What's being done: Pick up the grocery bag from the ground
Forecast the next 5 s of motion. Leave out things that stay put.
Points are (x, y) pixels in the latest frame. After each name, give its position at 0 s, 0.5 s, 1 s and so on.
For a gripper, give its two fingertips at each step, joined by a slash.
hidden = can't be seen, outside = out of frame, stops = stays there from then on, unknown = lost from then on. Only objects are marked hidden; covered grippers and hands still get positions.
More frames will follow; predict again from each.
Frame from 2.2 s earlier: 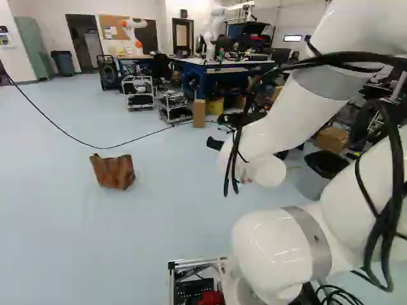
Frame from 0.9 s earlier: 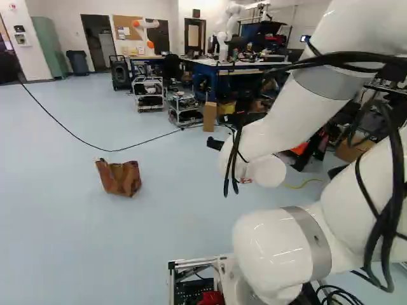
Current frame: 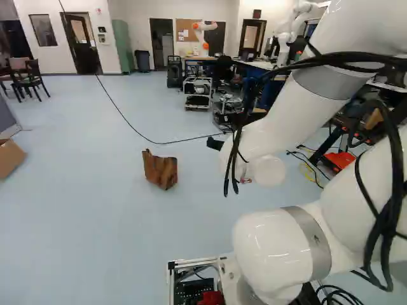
brown paper grocery bag: (160, 170) (183, 171) (202, 174) (211, 182) (216, 193) (220, 204) (221, 209) stops
robot's right gripper: (209, 139)/(236, 139) (209, 139)/(236, 139) (209, 139)/(236, 139) (209, 139)/(236, 139) (209, 139)/(236, 139) (209, 139)/(236, 139) (207, 139)/(232, 139) (205, 144)/(228, 144) (203, 147)/(225, 147) (203, 151)/(224, 150) (204, 157)/(224, 157)

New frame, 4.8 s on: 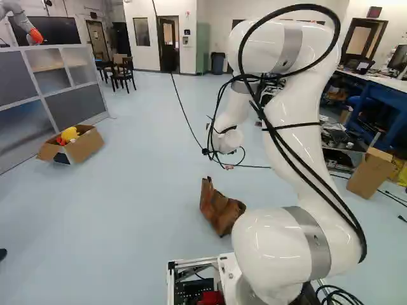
robot's right gripper: (204, 154)/(224, 154) (204, 161)/(224, 161) (204, 166)/(223, 166) (204, 174)/(224, 174) (204, 180)/(223, 178) (205, 187)/(221, 179) (206, 194)/(218, 182) (206, 199)/(217, 186) (206, 203)/(217, 190) (205, 207)/(216, 194) (209, 204)/(212, 200)

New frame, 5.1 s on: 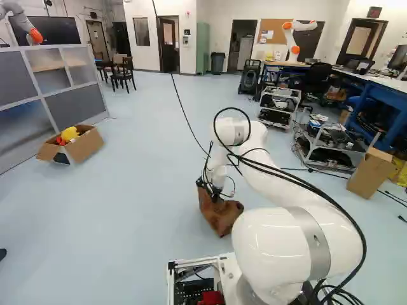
brown paper grocery bag: (219, 211) (219, 213) (220, 216) (220, 218) (221, 218) (222, 218) (222, 220) (223, 222) (224, 222) (225, 218) (225, 207)
robot's right gripper: (210, 203)/(211, 201) (211, 203)/(212, 203) (213, 206)/(213, 206) (213, 208)/(213, 207) (213, 207)/(214, 206) (214, 206)/(214, 206) (215, 207)/(215, 207) (217, 209)/(217, 208) (218, 209)/(218, 208) (217, 203)/(218, 203) (217, 192)/(218, 191)

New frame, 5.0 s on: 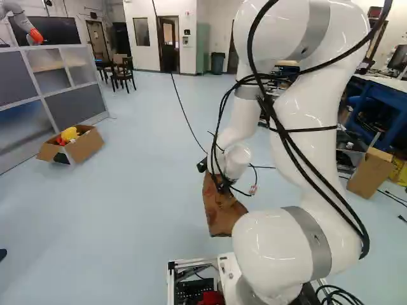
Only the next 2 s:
brown paper grocery bag: (225, 207) (223, 193) (221, 176) (220, 162) (220, 156)
robot's right gripper: (217, 192)/(218, 191) (217, 175)/(218, 175) (218, 158)/(219, 158) (220, 146)/(221, 146) (221, 140)/(222, 140)

